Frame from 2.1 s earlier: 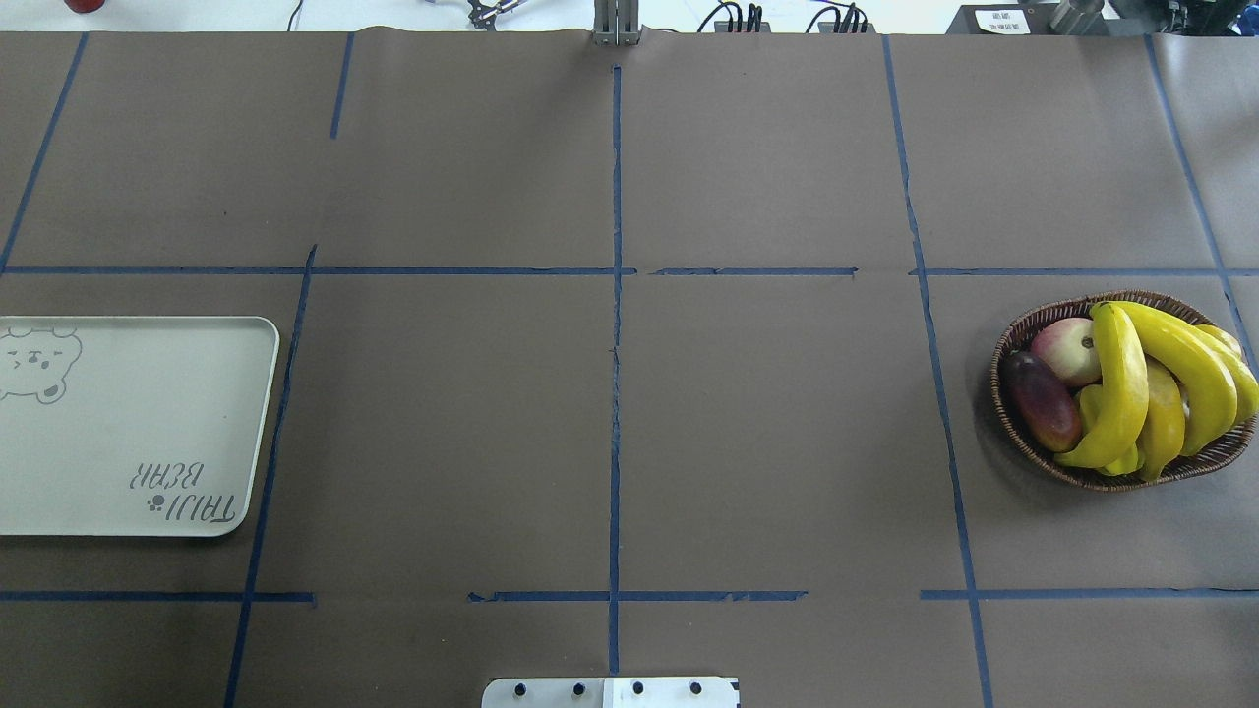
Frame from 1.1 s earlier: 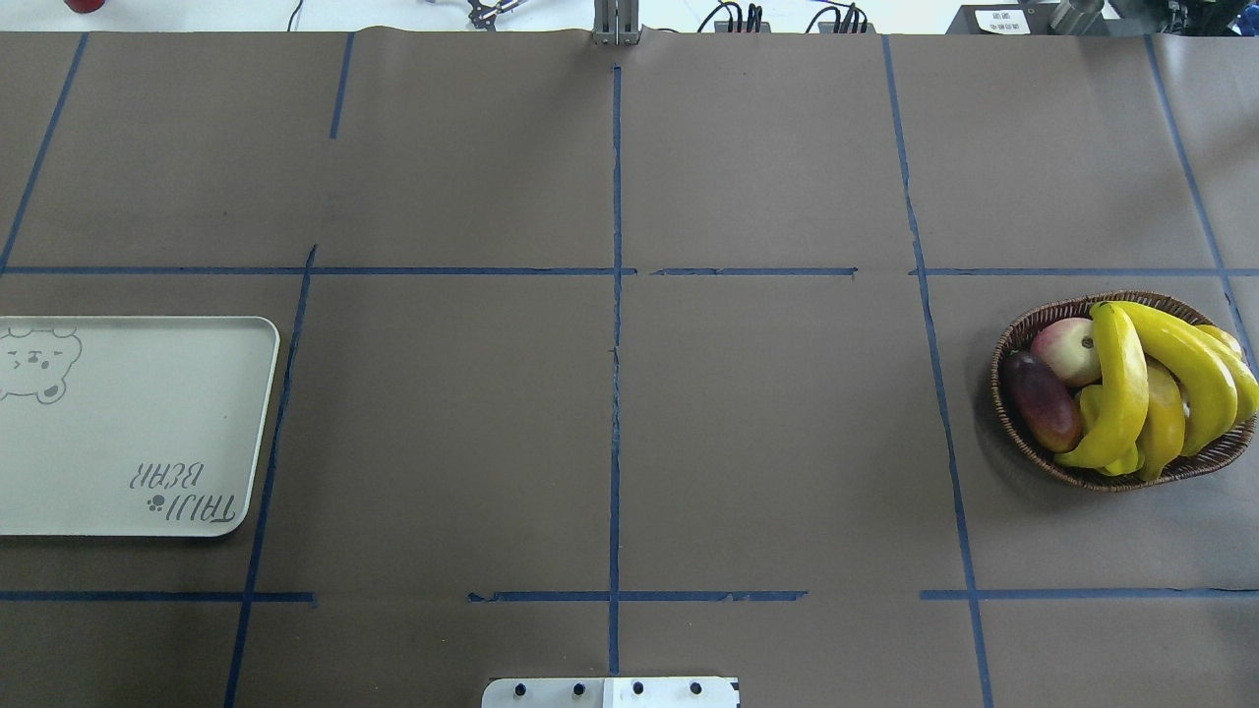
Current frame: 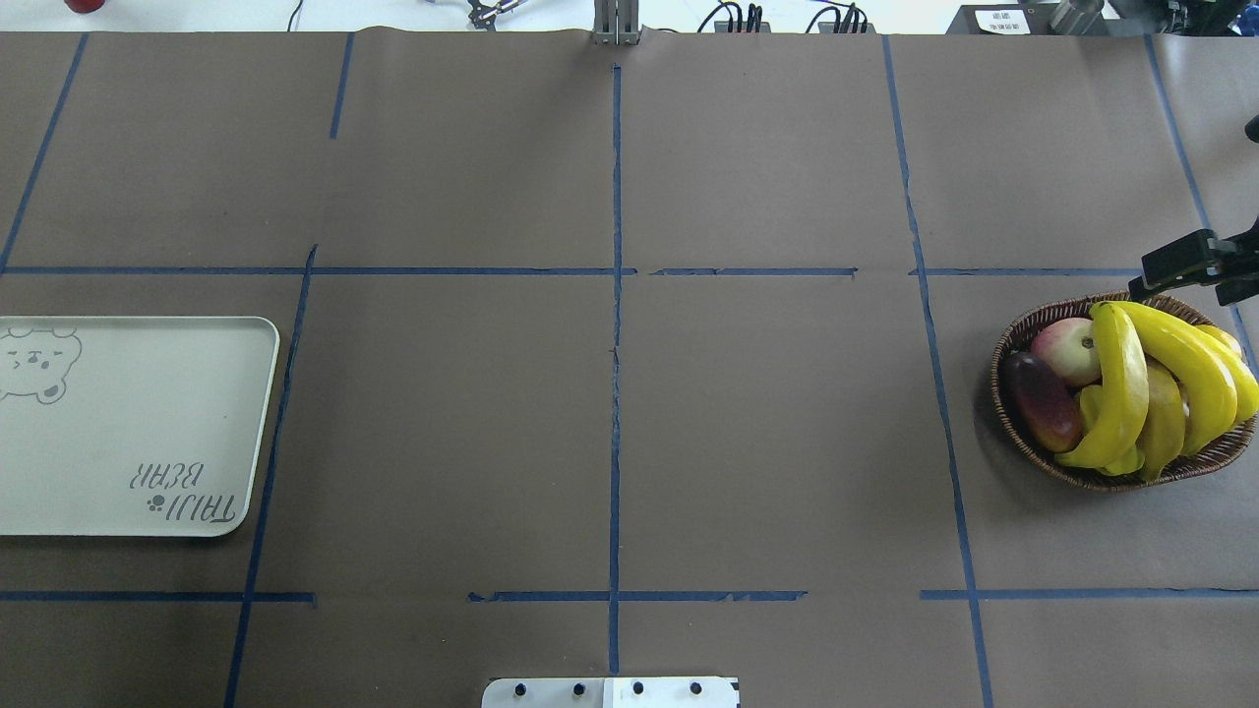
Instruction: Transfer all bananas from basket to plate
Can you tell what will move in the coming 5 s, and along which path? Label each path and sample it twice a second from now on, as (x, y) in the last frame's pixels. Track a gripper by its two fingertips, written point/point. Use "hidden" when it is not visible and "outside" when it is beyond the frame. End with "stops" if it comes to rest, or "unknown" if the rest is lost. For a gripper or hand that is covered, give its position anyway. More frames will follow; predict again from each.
yellow banana: (1115, 389) (1115, 389) (1115, 389) (1115, 389) (1115, 389) (1111, 388) (1105, 379) (1076, 358) (938, 301) (808, 312) (691, 341)
robot's left gripper: outside outside outside outside outside outside outside outside outside outside outside/(11, 250)
robot's right gripper: (1133, 293)/(1214, 296) (1088, 313)/(1164, 322) (1081, 332)/(1157, 339) (1080, 343)/(1148, 350) (1078, 347)/(1133, 352) (1088, 349)/(1120, 352) (1085, 333)/(1116, 336) (1042, 293)/(1072, 299) (920, 250)/(949, 260) (800, 261)/(828, 273) (691, 290)/(716, 304)

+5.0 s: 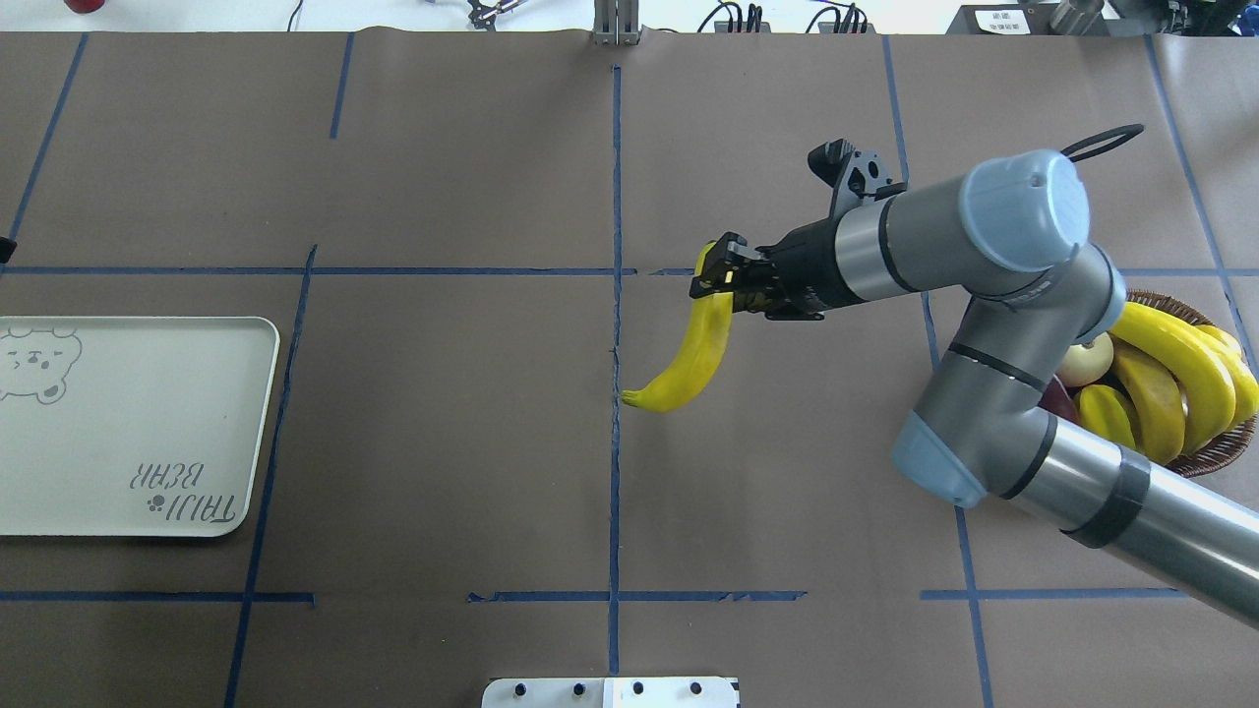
yellow banana: (694, 340) (617, 357) (556, 343) (505, 346) (478, 353) (464, 357) (454, 360) (454, 360) (454, 359) (443, 348) (383, 311)
robot's left gripper: outside/(6, 250) (91, 232)/(129, 256) (274, 302)/(298, 338) (347, 321)/(363, 366) (412, 346)/(433, 395) (433, 377)/(453, 427) (434, 383)/(452, 433) (439, 389)/(454, 430) (446, 401)/(455, 424) (443, 401)/(453, 421) (386, 361)/(400, 375)
robot's right gripper: (695, 289)/(721, 303) (613, 303)/(639, 318) (559, 286)/(586, 303) (509, 280)/(537, 298) (478, 303)/(507, 320) (464, 303)/(493, 321) (460, 302)/(490, 320) (462, 302)/(491, 320) (463, 301)/(493, 320) (452, 277)/(514, 319) (467, 261)/(535, 307)

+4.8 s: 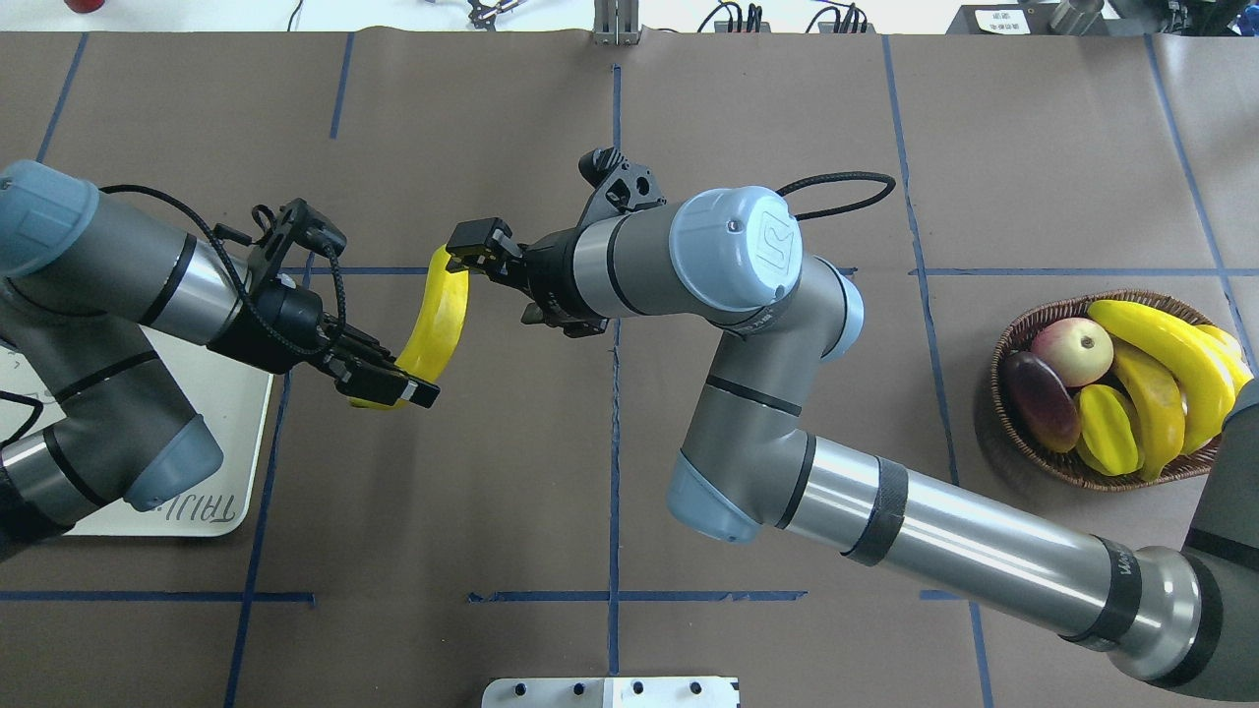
yellow banana: (429, 334) (288, 281) (161, 279) (64, 341) (8, 381) (6, 394) (15, 403) (23, 415) stops
robot's left gripper: (420, 382)/(433, 398) (274, 313)/(294, 320) (137, 329)/(162, 331) (63, 393)/(90, 395) outside/(26, 432) outside/(15, 446) (1, 451)/(27, 463) outside/(31, 473) outside/(3, 403) outside/(45, 326) (37, 310)/(107, 314)
robot's right gripper: (456, 265)/(525, 312) (499, 270)/(568, 309) (551, 280)/(624, 309) (588, 273)/(664, 298) (598, 274)/(673, 299) (605, 276)/(680, 300) (605, 278)/(680, 302) (607, 279)/(682, 302) (640, 268)/(716, 290) (805, 295)/(886, 296) (1010, 348)/(1091, 329)

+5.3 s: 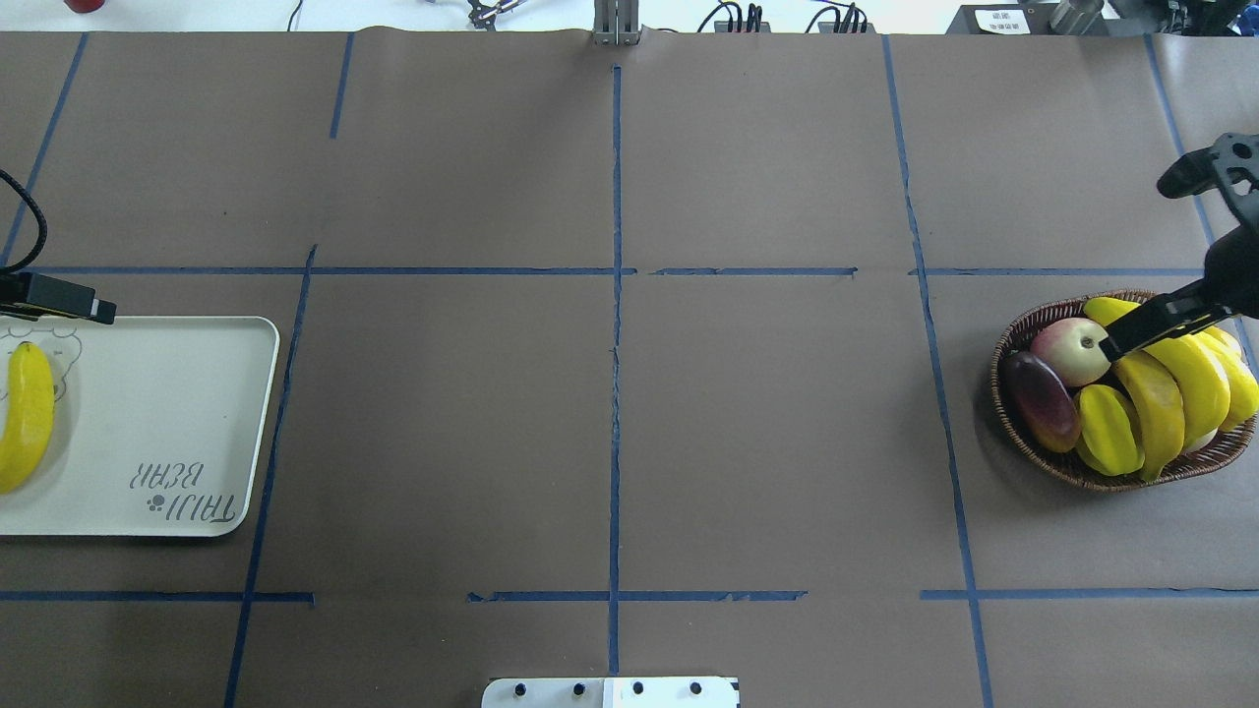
robot's right gripper: (1104, 352)/(1180, 326) (1196, 369)/outside (1207, 383)/outside (1194, 381)/(1257, 358) (1175, 359)/(1238, 343) (1175, 356)/(1237, 342) (1170, 358)/(1229, 343) (1167, 361)/(1223, 347) (1165, 376)/(1218, 362) (1173, 376)/(1203, 368) (1179, 362)/(1209, 353)

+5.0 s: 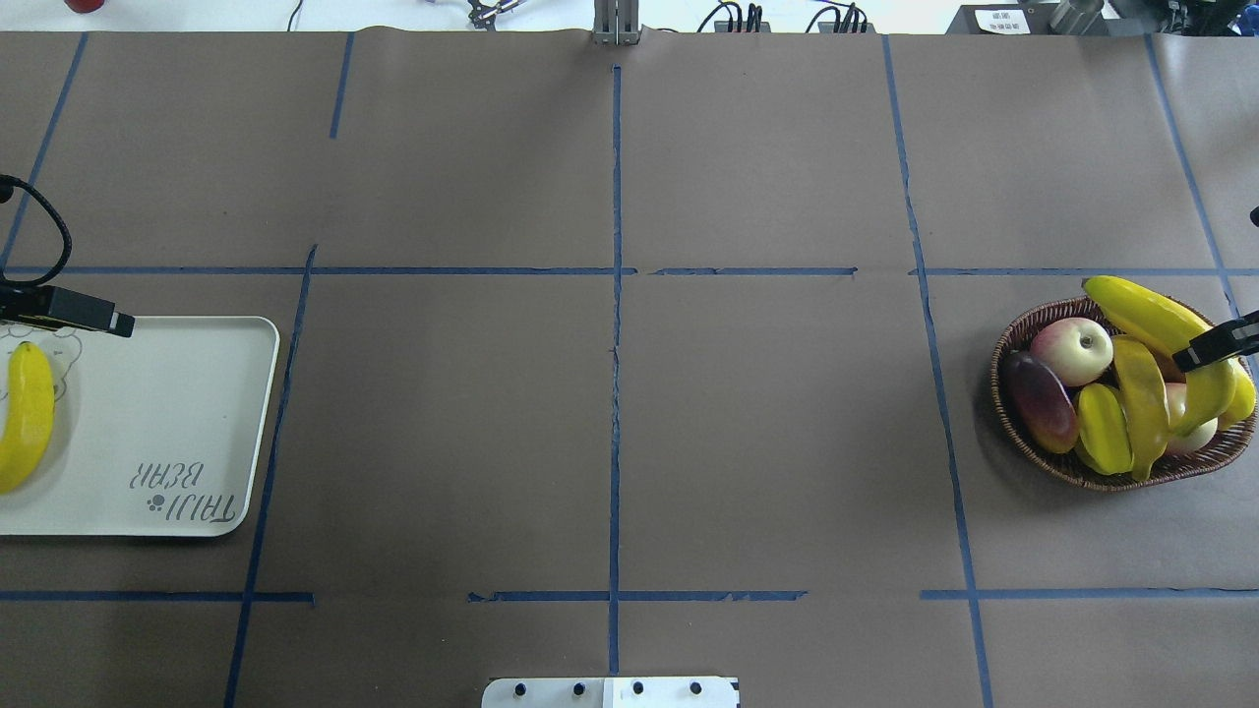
yellow banana: (1182, 344) (1137, 299) (943, 271) (790, 274) (685, 283) (594, 292) (559, 307) (536, 322) (530, 330) (524, 337) (525, 341)
robot's left gripper: (62, 322)/(130, 328) (67, 332)/(134, 333) (116, 314)/(182, 296) (217, 297)/(279, 258) (314, 289)/(373, 236) (404, 270)/(460, 209) (467, 278)/(522, 217) (485, 302)/(541, 243) (493, 303)/(548, 245) (503, 301)/(553, 250) (518, 296)/(549, 265)
robot's right gripper: (1179, 363)/(1209, 355) (1142, 320)/(1171, 312) (934, 286)/(966, 286) (767, 293)/(802, 296) (659, 309)/(691, 316) (575, 314)/(608, 323) (534, 333)/(568, 343) (523, 336)/(558, 346) (517, 343)/(552, 352) (508, 352)/(544, 361) (507, 352)/(542, 361)

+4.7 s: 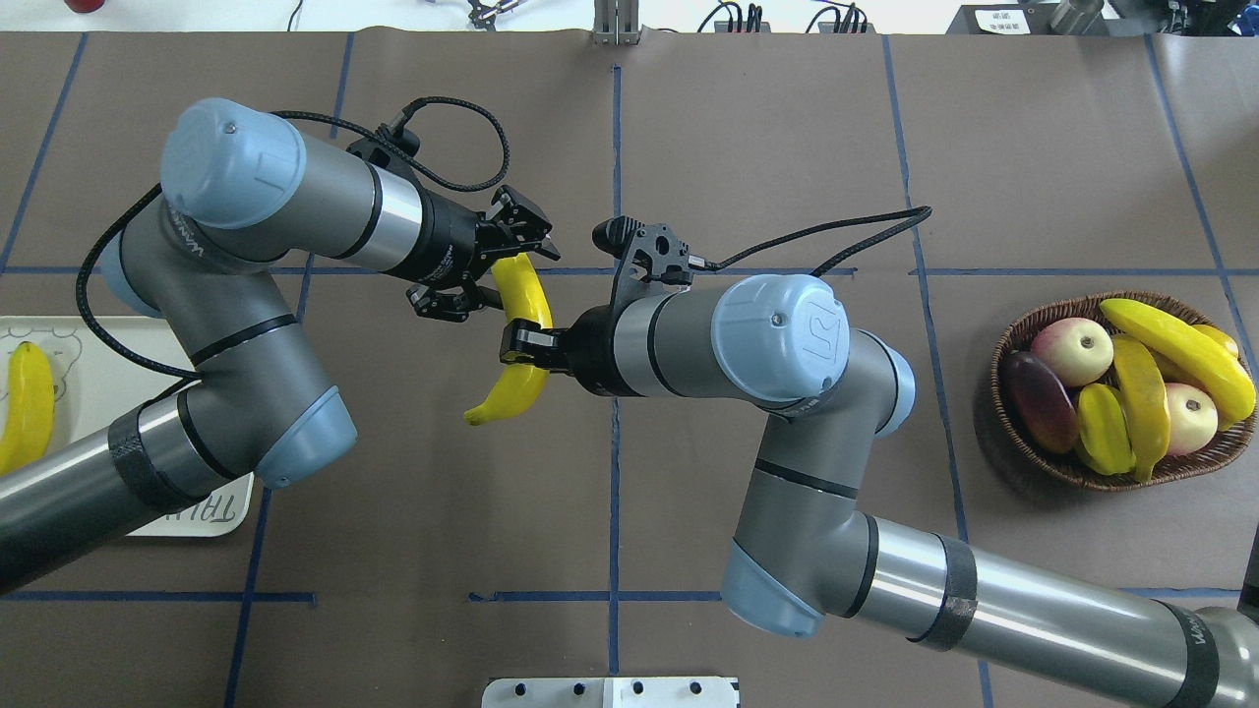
yellow banana: (521, 340) (527, 341) (533, 342) (451, 329) (309, 308) (169, 365) (97, 416) (65, 440) (45, 454) (51, 449) (58, 444)
robot's left gripper: (506, 302)/(554, 254) (519, 295)/(546, 269) (512, 294)/(538, 268) (436, 288)/(462, 266) (291, 264)/(318, 245) (155, 317)/(184, 304) (86, 371)/(117, 361) (50, 403)/(82, 395) (39, 416)/(71, 408) stops
robot's right gripper: (507, 352)/(542, 361) (507, 352)/(542, 361) (499, 339)/(564, 356) (543, 306)/(621, 330) (595, 283)/(674, 308) (659, 271)/(739, 287) (713, 256)/(796, 264) (725, 254)/(808, 259) stops

